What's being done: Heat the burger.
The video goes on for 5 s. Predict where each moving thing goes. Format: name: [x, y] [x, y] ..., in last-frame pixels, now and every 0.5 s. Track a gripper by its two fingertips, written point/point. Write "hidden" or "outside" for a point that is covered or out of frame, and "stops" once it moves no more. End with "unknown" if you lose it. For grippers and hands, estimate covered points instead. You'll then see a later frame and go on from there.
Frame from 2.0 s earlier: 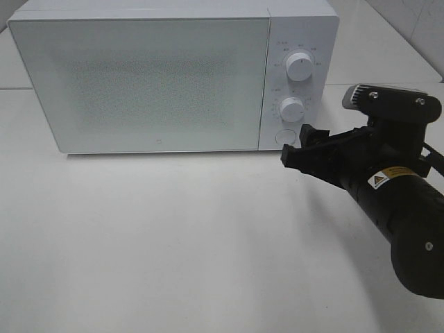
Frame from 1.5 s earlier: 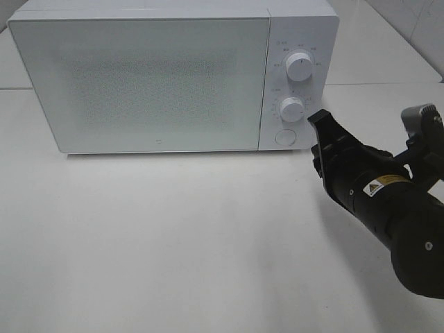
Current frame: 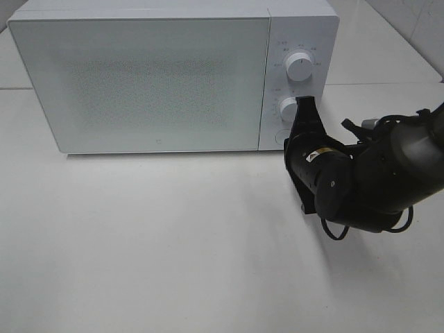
white microwave door: [146, 85] [146, 85] [146, 85] [146, 85] [131, 106] [113, 131] [95, 153] [78, 161] [60, 169] [50, 173] [50, 173]
right gripper: [289, 146]/[291, 142] [284, 141]/[286, 137] [283, 140]/[285, 136] [282, 139]/[283, 135] [282, 139]/[283, 135] [282, 139]/[283, 136] [282, 140]/[284, 136] [286, 142]/[288, 139] [290, 145]/[291, 141] [284, 154]/[286, 150] [276, 188]/[278, 183]

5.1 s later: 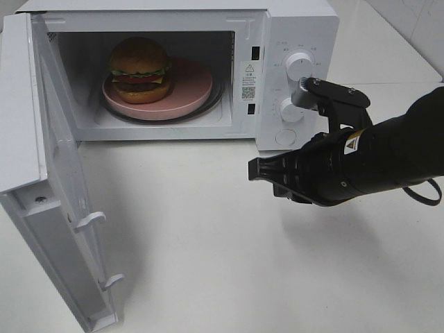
right gripper: [275, 193]/[277, 187] [302, 219]/[304, 213] [319, 208]/[316, 199] [310, 201]/[311, 174] [280, 194]/[284, 153] [245, 175]/[245, 135] [207, 154]/[205, 118] [180, 141]/[180, 109] [166, 136]/[169, 104] [164, 130]/[166, 106] [164, 124]/[166, 110]

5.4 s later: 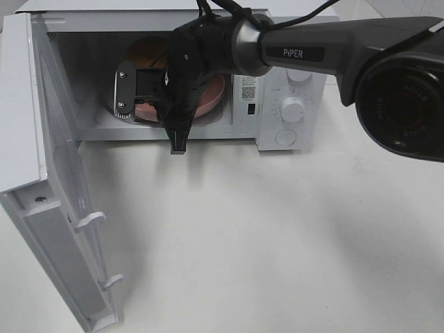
pink plate: [170, 89] [169, 96] [169, 104] [171, 113] [191, 122] [225, 132] [275, 159] [336, 182] [415, 198] [439, 189] [443, 173]
burger: [152, 69] [150, 78] [148, 86] [148, 95] [166, 100] [197, 104] [241, 129] [301, 146] [382, 154] [434, 151] [443, 137]
right gripper: [165, 119]/[166, 113] [171, 130]/[172, 123] [176, 140]/[177, 133] [183, 153]/[184, 146] [211, 168]/[211, 160] [257, 185]/[258, 177] [321, 216]/[322, 207] [361, 258]/[354, 241] [419, 267]/[418, 250] [440, 253]/[440, 240] [443, 214]/[443, 203]

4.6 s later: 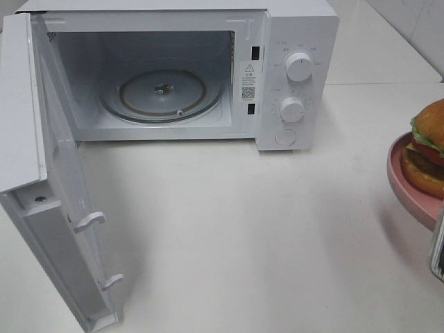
pink plate: [443, 187] [443, 179] [443, 198] hidden [443, 229] stops
burger: [443, 151] [443, 137] hidden hidden hidden hidden hidden hidden hidden hidden hidden
right gripper: [443, 250]/[443, 238] [443, 219]/[443, 208] [443, 235]/[443, 225] [443, 241]/[443, 231] [442, 248]/[442, 238] [434, 255]/[436, 244] [422, 259]/[430, 241] [409, 264]/[425, 232] outside outside outside

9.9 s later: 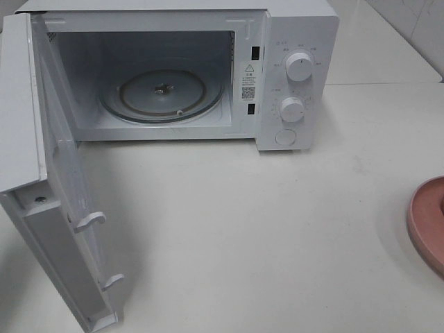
white microwave door: [50, 173] [97, 151] [143, 103] [145, 92] [145, 87] stops
left gripper: outside [55, 128]/[59, 133] [121, 103]/[126, 108] [168, 84]/[174, 89] [197, 70]/[203, 73] [214, 70]/[221, 74] [227, 67]/[233, 71] [198, 101]/[224, 111] [141, 159]/[200, 181] [62, 182]/[133, 215] [0, 114]/[49, 140]

